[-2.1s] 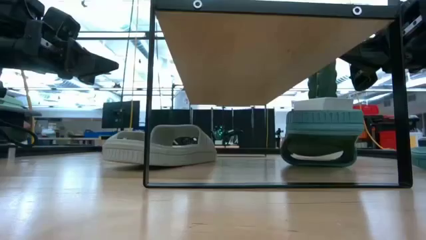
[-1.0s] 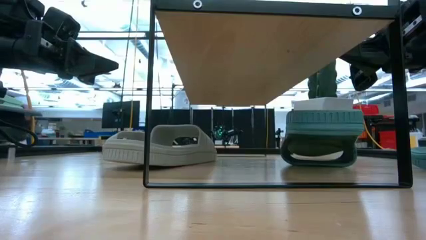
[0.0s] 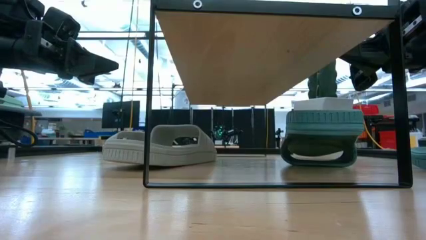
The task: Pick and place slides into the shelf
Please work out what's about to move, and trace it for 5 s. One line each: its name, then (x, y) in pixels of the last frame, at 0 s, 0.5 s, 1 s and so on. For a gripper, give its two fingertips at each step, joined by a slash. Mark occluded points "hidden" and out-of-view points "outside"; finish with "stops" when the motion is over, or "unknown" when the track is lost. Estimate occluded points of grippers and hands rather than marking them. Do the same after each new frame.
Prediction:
robot's left gripper: (118, 67)/(117, 66) (118, 67)/(117, 66) (118, 67)/(117, 66) (118, 66)/(117, 64) (118, 65)/(118, 62) (121, 64)/(121, 62) (132, 35)/(131, 32) (158, 18)/(158, 15) (150, 28)/(150, 23) (142, 40)/(143, 35) (139, 45)/(140, 40)
robot's right gripper: (330, 53)/(330, 54) (330, 53)/(330, 54) (330, 53)/(330, 54) (330, 53)/(330, 54) (330, 49)/(329, 50) (327, 45)/(326, 47) (343, 15)/(343, 16) outside outside outside outside

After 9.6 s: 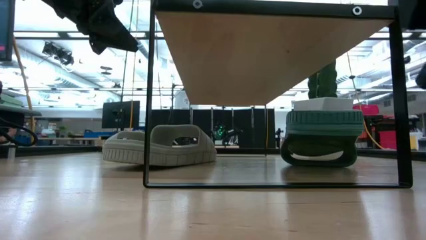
teal slide sandal: hidden hidden (390, 25) (341, 2) (331, 2) (342, 2) (354, 3) (349, 3) hidden hidden hidden
robot's left gripper: (137, 49)/(137, 45) (137, 49)/(137, 45) (138, 51)/(138, 48) (140, 57)/(141, 54) (141, 60)/(142, 59) stops

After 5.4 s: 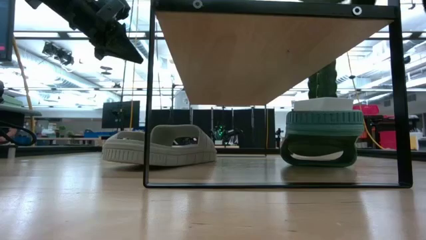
teal slide sandal: (323, 2) (333, 3) (336, 3) (339, 3) (345, 4) (357, 7) (367, 12) (371, 17) (371, 19) (369, 19) (366, 18)
robot's right gripper: outside outside outside outside outside outside outside (341, 1)/(342, 3) (341, 1)/(343, 6) (333, 6)/(335, 12) (329, 0)/(332, 10)

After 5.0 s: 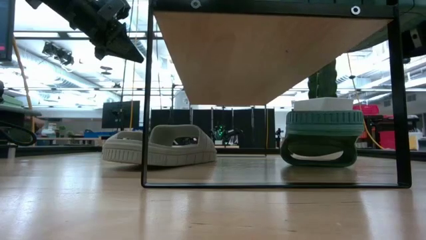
teal slide sandal: (366, 18) (357, 15) (341, 7) (341, 7) (345, 8) (348, 10) (354, 13) (358, 16) (359, 19) stops
robot's right gripper: (329, 0)/(332, 10) (321, 0)/(323, 9) outside/(317, 8) outside outside outside outside outside/(332, 5) outside/(329, 12) outside/(333, 12) outside/(333, 14)

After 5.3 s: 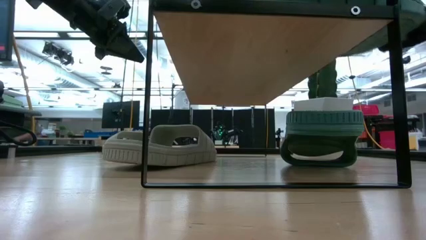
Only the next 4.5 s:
robot's right gripper: outside/(335, 16) outside/(346, 15) outside/(355, 21) outside/(359, 20) (358, 5)/(370, 28) (369, 51)/(383, 65) (364, 82)/(380, 94) (351, 108)/(367, 120) (340, 109)/(361, 128) (321, 126)/(344, 146)

